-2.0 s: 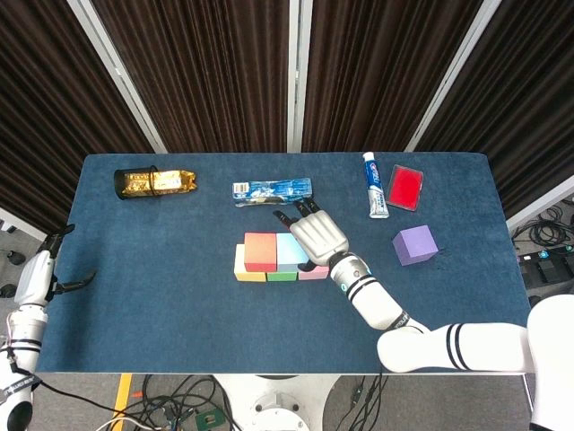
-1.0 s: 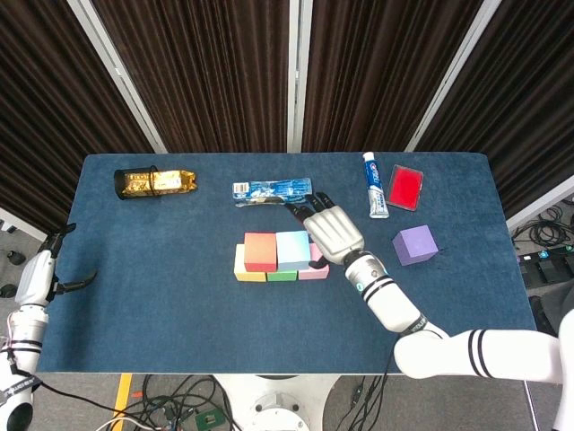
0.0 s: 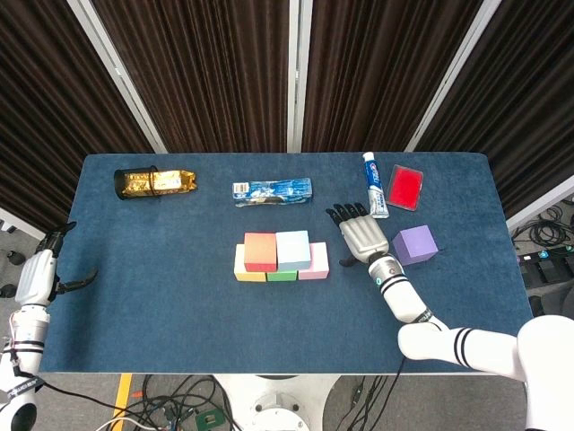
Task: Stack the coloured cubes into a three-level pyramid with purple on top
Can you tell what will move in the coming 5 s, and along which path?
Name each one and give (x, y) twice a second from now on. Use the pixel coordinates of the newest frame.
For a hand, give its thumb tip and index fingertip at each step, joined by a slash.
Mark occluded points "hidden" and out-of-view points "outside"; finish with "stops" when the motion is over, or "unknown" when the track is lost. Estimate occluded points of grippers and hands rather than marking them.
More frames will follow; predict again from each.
purple cube: (415, 245) (415, 245) (415, 245) (415, 245) (415, 245) (415, 245) (415, 245) (415, 245) (415, 245) (414, 245) (396, 237)
left robot hand: (98, 269)/(76, 222) (96, 271)/(76, 223) (97, 271)/(75, 223) (96, 272)/(76, 223) (97, 271)/(77, 222) (98, 270)/(78, 222) (104, 268)/(84, 221) (109, 267)/(89, 218) (117, 273)/(100, 224) (117, 274)/(101, 225) (110, 268)/(91, 220)
right robot hand: (339, 262)/(326, 210) (332, 261)/(317, 210) (328, 263)/(312, 212) (326, 264)/(308, 213) (325, 264)/(307, 213) (326, 264)/(309, 212) (361, 250)/(343, 194) (402, 262)/(381, 207) (419, 266)/(399, 215) (416, 265)/(397, 216) (398, 256)/(379, 198)

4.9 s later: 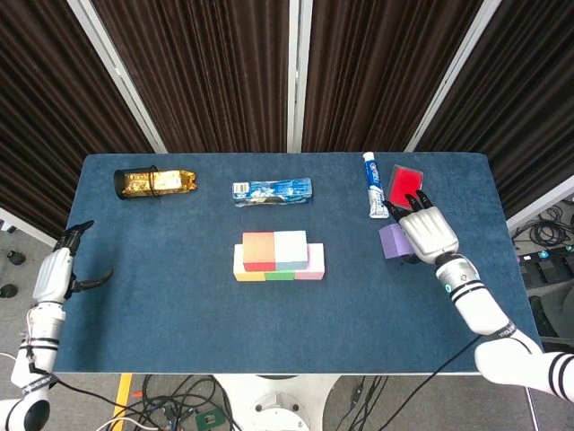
purple cube: (400, 240) (365, 218) (303, 227) (290, 233) (282, 236) hidden hidden hidden hidden hidden (267, 236)
left robot hand: (113, 268)/(94, 221) (95, 269)/(71, 218) (88, 270)/(61, 223) (85, 272)/(58, 224) (82, 273)/(56, 225) (82, 273)/(56, 225) (81, 274)/(54, 227) (81, 275)/(53, 228) (81, 275)/(53, 229) (81, 276)/(54, 229) (86, 275)/(60, 228)
right robot hand: (403, 259)/(384, 202) (367, 238)/(349, 171) (302, 245)/(285, 178) (286, 248)/(268, 185) (274, 251)/(259, 189) (270, 252)/(256, 192) (265, 253)/(248, 196) (264, 253)/(248, 196) (264, 253)/(247, 195) (262, 252)/(244, 192) (283, 239)/(267, 172)

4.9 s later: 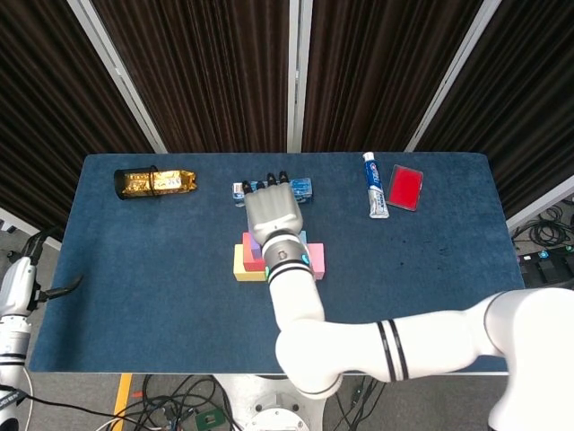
left robot hand: (82, 276)/(55, 229) (96, 274)/(74, 224) (100, 271)/(77, 223) (97, 266)/(72, 218) stops
right robot hand: (265, 246)/(245, 182) (335, 220)/(328, 144) (340, 210)/(344, 133) (318, 238)/(311, 166) (294, 255)/(278, 188) (277, 255)/(260, 190) stops

